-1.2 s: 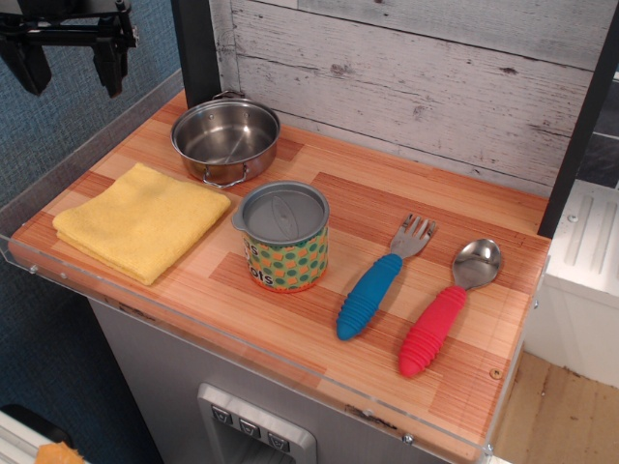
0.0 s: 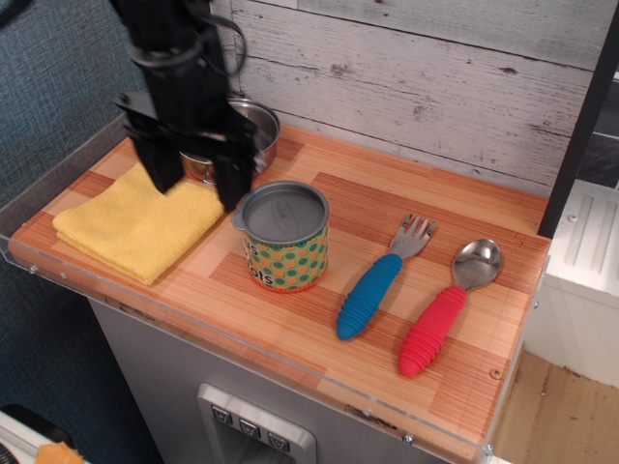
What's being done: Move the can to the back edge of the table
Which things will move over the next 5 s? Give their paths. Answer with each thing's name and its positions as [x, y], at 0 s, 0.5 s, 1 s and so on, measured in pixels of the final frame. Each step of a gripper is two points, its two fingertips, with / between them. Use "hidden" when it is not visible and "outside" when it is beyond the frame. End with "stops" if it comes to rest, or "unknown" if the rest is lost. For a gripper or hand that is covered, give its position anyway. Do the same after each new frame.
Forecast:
green and orange dotted can: [285, 237] [285, 237] [288, 230] [298, 219] [314, 203] [336, 185] [359, 168] [381, 157] [387, 153] stops
black robot gripper: [167, 188]/[232, 209] [206, 222]/[262, 257] [216, 232]/[271, 269] [231, 221]/[283, 259] [250, 202]/[299, 240] [275, 183]/[323, 220] [301, 167]/[349, 203] [323, 153]/[372, 188] [322, 143]/[372, 178] [281, 124]/[337, 157] [218, 106]/[278, 132]

